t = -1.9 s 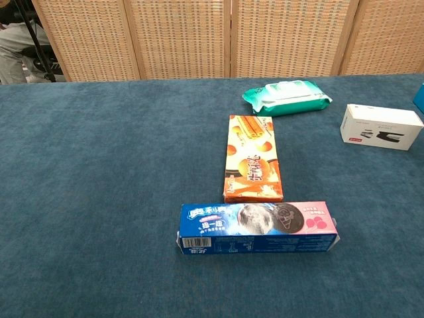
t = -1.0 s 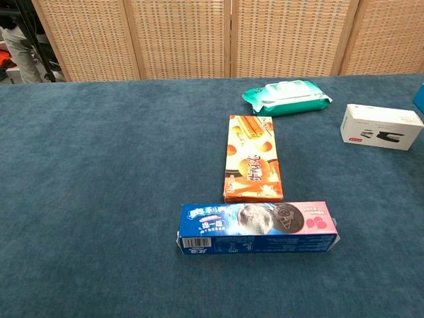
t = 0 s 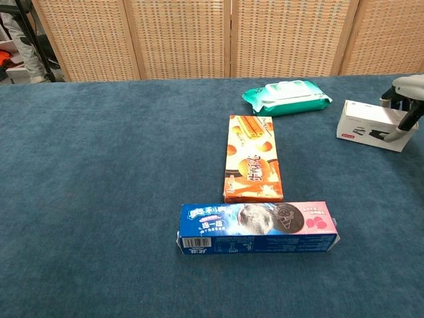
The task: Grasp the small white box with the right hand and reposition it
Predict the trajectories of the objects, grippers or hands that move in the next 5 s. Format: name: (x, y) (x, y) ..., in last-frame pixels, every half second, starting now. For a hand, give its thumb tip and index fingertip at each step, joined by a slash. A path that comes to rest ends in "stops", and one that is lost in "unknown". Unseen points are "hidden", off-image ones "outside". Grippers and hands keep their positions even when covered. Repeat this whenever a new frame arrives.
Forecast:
small white stapler box: (377, 126) (402, 128) (421, 154) (415, 173) (413, 180) (414, 181) (414, 181) (416, 179) (406, 165) (381, 133) (365, 115)
right robot hand: (385, 139)/(383, 106) (413, 141)/(412, 106) (423, 165)/(423, 128) (423, 183)/(415, 148) (423, 182)/(392, 137) (412, 190)/(365, 133) (394, 198)/(359, 151) (386, 195)/(372, 166) (377, 178)/(367, 150) (357, 133)/(352, 104) (353, 102)/(354, 75)

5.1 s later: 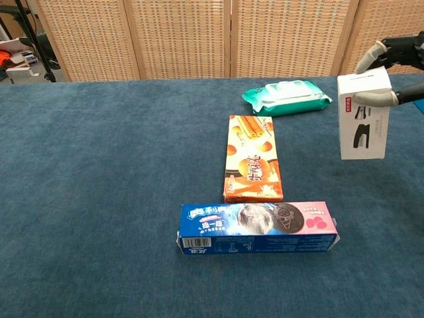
small white stapler box: (364, 114) (369, 131) (371, 130) (372, 132) (371, 132) (370, 131) (366, 130) (359, 126) (376, 91) (386, 104) (387, 142)
right robot hand: (354, 98)/(356, 72) (360, 114)/(364, 91) (378, 110)/(373, 63) (382, 118)/(378, 37) (392, 129)/(342, 59) (383, 131)/(333, 85) (366, 127)/(341, 105) (362, 123)/(345, 105) (392, 80)/(382, 58) (409, 91)/(405, 71) (401, 125)/(394, 104)

